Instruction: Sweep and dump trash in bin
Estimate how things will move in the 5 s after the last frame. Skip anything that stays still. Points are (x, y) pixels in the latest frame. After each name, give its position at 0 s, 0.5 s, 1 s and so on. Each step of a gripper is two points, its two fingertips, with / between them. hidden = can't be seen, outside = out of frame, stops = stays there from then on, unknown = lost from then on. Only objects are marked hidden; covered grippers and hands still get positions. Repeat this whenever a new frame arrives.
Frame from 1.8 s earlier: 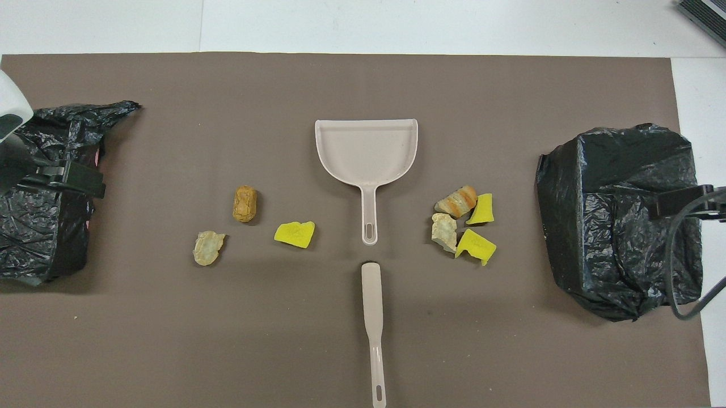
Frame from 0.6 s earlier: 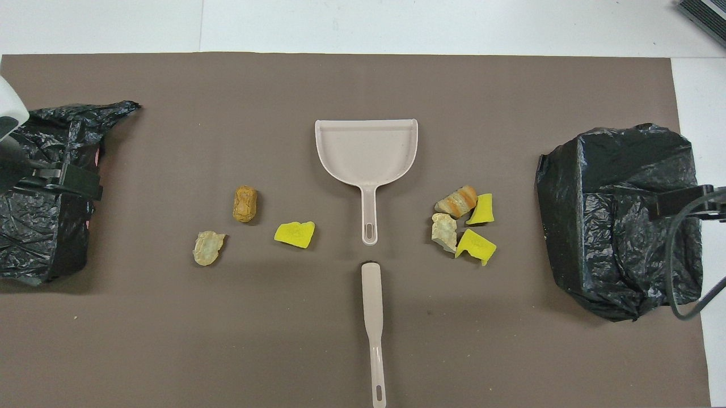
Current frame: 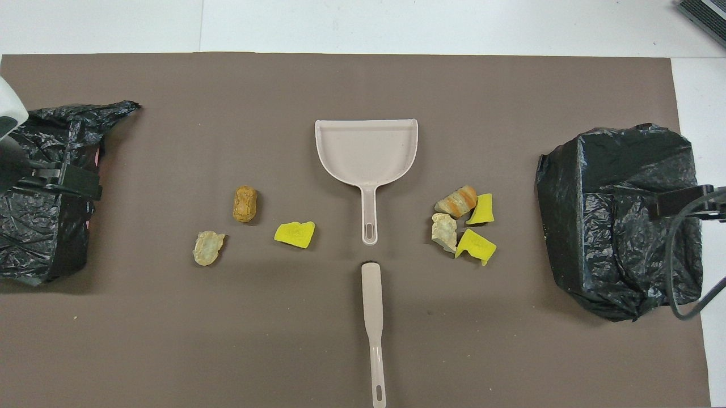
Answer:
robot's left gripper: (94, 192)/(31, 188) (94, 192)/(31, 188) (94, 192)/(31, 188) (94, 192)/(31, 188) (94, 192)/(31, 188) (105, 194)/(43, 188) (205, 218)/(147, 210) (307, 263)/(254, 254) (379, 321)/(334, 315) (396, 351)/(352, 345) (398, 353)/(355, 349)

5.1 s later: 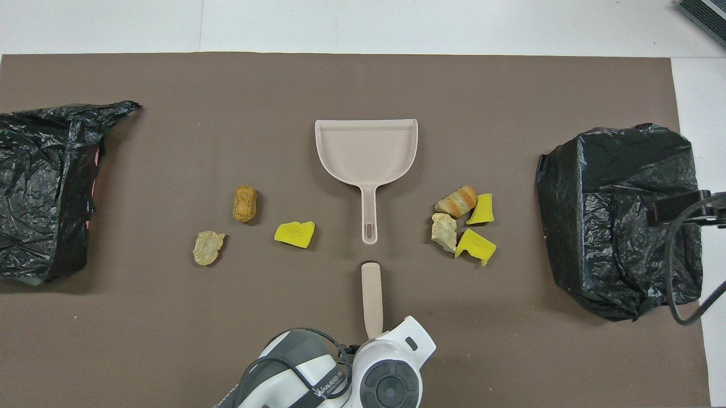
beige dustpan: (366, 161) (366, 161) (366, 161) (366, 161) (366, 161) (366, 161) (366, 161) (367, 161) (368, 162) (360, 174) (357, 207)
beige hand brush: (373, 330) (369, 328) (327, 288) (263, 235) (187, 212) (167, 233) (191, 254) (227, 257) (226, 252) (218, 252) (217, 252)
pale bread piece: (209, 247) (209, 247) (209, 247) (209, 247) (209, 247) (209, 247) (216, 248) (248, 252) (250, 251) (245, 251) (244, 250)
robot's left gripper: (398, 354)/(356, 349) (378, 356)/(366, 355) (345, 321)/(332, 322) (280, 256)/(267, 259) (194, 227)/(181, 231) (174, 259)/(161, 262) (198, 276)/(185, 278) (239, 283)/(227, 283) (235, 275)/(222, 275) (227, 275)/(214, 277) (227, 276)/(215, 277)
robot's right gripper: (718, 220)/(652, 219) (718, 220)/(652, 219) (711, 224)/(646, 224) (573, 215)/(514, 214) (417, 228)/(369, 223) (392, 237)/(349, 235) (392, 233)/(350, 230) (389, 229)/(358, 227) (382, 219)/(367, 218) (416, 225)/(401, 234) (441, 231)/(434, 246)

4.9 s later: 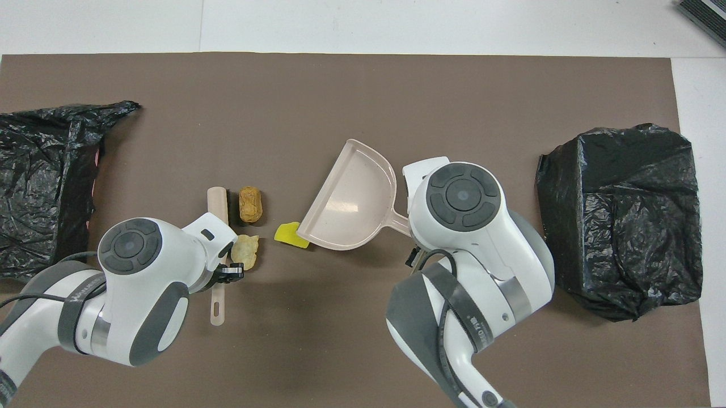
beige dustpan: (356, 203) (359, 221) (350, 228) (341, 225) (339, 223) (335, 221) (333, 219) (332, 219) (332, 219) (333, 216) (345, 202)
beige hand brush: (217, 252) (217, 252) (220, 256) (252, 266) (299, 275) (323, 267) (276, 230) (270, 226) (299, 248) (291, 244) (263, 229)
brown nugget: (251, 204) (251, 204) (251, 204) (274, 202) (301, 196) (303, 194) (303, 188) (309, 188) (338, 196) (352, 198) (362, 185)
pale bread piece: (244, 250) (244, 250) (246, 251) hidden hidden (299, 247) (286, 237) (286, 235) hidden hidden (318, 227)
yellow-green sponge piece: (295, 233) (302, 252) (296, 254) (296, 248) (317, 248) (343, 237) (338, 234) (336, 232) (340, 233) (338, 228) (342, 213)
robot's left gripper: (227, 276)/(214, 277) (227, 276)/(215, 277) (227, 278)/(215, 279) (258, 289)/(246, 289) (311, 302)/(299, 302) (337, 296)/(324, 296) (281, 250)/(269, 251) (264, 245)/(253, 243) (304, 282)/(293, 277) (294, 256)/(282, 253) (269, 255)/(256, 256)
robot's right gripper: (432, 230)/(424, 244) (456, 233)/(452, 249) (418, 245)/(413, 260) (407, 245)/(400, 259) (409, 245)/(402, 259) (406, 245)/(399, 259) (404, 244)/(397, 257) (403, 242)/(395, 256) (401, 245)/(394, 259) (400, 245)/(394, 258) (411, 228)/(403, 242)

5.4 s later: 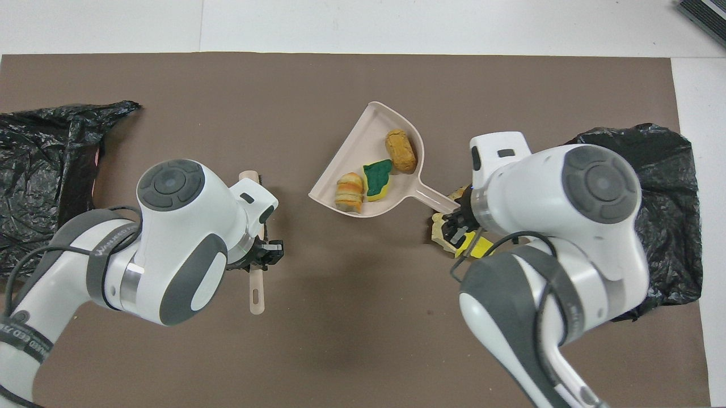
beige dustpan: (379, 168) (522, 150) (663, 197) (700, 224) (710, 221) (710, 215) (695, 218) (640, 224) (495, 176) (362, 122) (329, 121)
beige hand brush: (253, 239) (298, 291) (327, 324) (328, 323) (334, 322) stops
brown nugget: (400, 151) (542, 133) (684, 172) (673, 203) (603, 229) (597, 233) (597, 233) (597, 233) hidden (597, 233) (597, 233)
pale bread piece: (349, 193) (481, 176) (629, 225) (648, 259) (608, 264) (613, 269) stops
yellow-green sponge piece: (377, 179) (513, 163) (661, 208) (695, 231) (701, 225) (683, 222) (645, 220) (638, 218) hidden (638, 218) (638, 218)
robot's left gripper: (263, 262)/(250, 264) (309, 316)/(296, 317) (338, 347)/(326, 349) (342, 340)/(321, 343) (330, 272)/(286, 281) (246, 212)/(199, 217) (150, 194)/(96, 193) (102, 191)/(44, 190) (98, 198)/(38, 196) (100, 200)/(41, 198) (113, 204)/(55, 200)
robot's right gripper: (457, 205)/(447, 219) (623, 193)/(613, 208) outside outside outside outside outside outside (565, 240)/(542, 248) (371, 178)/(352, 175) (327, 175)/(311, 172)

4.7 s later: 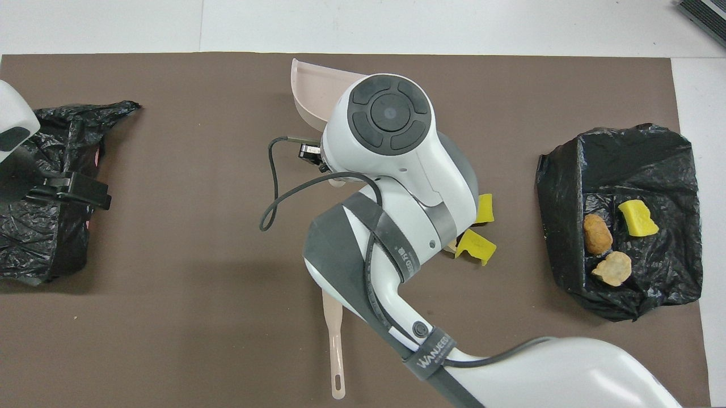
beige dustpan: (335, 111) (325, 126) (322, 132) (324, 129) stops
beige hand brush: (334, 322) (334, 322) (334, 322) (334, 322) (334, 322) (334, 322) (334, 322) (334, 322) (334, 322) (344, 319) (405, 295)
robot's left gripper: (103, 201)/(44, 198) (115, 205)/(56, 201) (116, 206)/(57, 202) (116, 207)/(58, 202) (124, 188)/(66, 183) (182, 184)/(129, 176) (241, 175)/(192, 167) (300, 172)/(256, 165) (334, 181)/(292, 178) (330, 179)/(302, 177) (317, 175)/(303, 174)
robot's right gripper: (346, 167)/(329, 163) (322, 181)/(306, 178) (323, 191)/(308, 189) (337, 190)/(299, 184) (362, 185)/(318, 177) (355, 264)/(305, 262) (353, 354)/(307, 358) (362, 359)/(319, 363) (345, 357)/(331, 359) (346, 356)/(334, 357) (412, 333)/(399, 333)

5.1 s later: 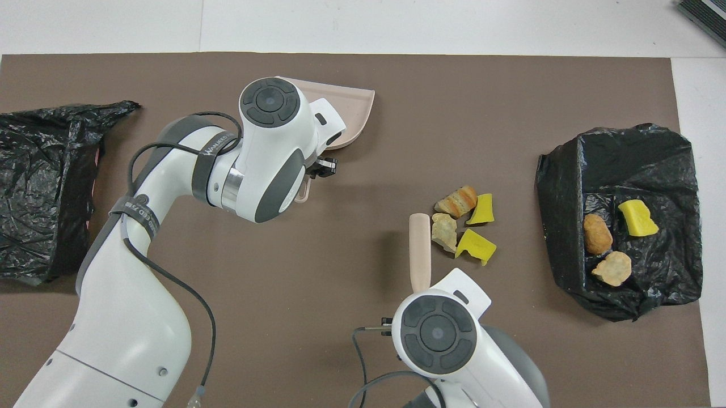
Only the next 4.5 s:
beige dustpan: (322, 124) (321, 139) (323, 174) (347, 213) (361, 233) (350, 229) (328, 203) (295, 174) (243, 165) (154, 162)
beige hand brush: (421, 289) (507, 253) (507, 251) (470, 259) (417, 265) (405, 261) (405, 269) (376, 324) (367, 339) (369, 342)
striped croissant piece: (457, 202) (457, 202) (457, 202) (420, 204) (374, 212) (348, 207) (323, 179) (291, 151) (240, 142) (152, 140)
pale bread piece: (444, 231) (444, 231) (444, 231) (419, 241) (376, 255) (344, 252) (319, 227) (288, 200) (237, 195) (152, 193)
small yellow sponge wedge: (482, 210) (482, 210) (482, 210) (447, 218) (396, 225) (372, 212) (355, 179) (321, 148) (268, 137) (180, 133)
notched yellow sponge piece: (475, 246) (475, 246) (475, 246) (447, 252) (396, 257) (367, 244) (345, 215) (311, 187) (257, 178) (168, 175)
robot's left gripper: (313, 172)/(299, 170) (280, 184)/(268, 176) (259, 205)/(252, 193) (291, 229)/(289, 214) (303, 254)/(302, 240) (295, 249)/(294, 235) (257, 217)/(255, 202) (222, 195)/(220, 180) (163, 187)/(161, 171) (70, 185)/(69, 169)
robot's right gripper: (430, 326)/(416, 326) (523, 286)/(509, 287) (535, 278)/(522, 280) (479, 289)/(467, 291) (420, 302)/(408, 303) (406, 298)/(394, 299) (416, 311)/(402, 312) (391, 368)/(377, 370) (376, 378)/(363, 379) (377, 383)/(365, 384)

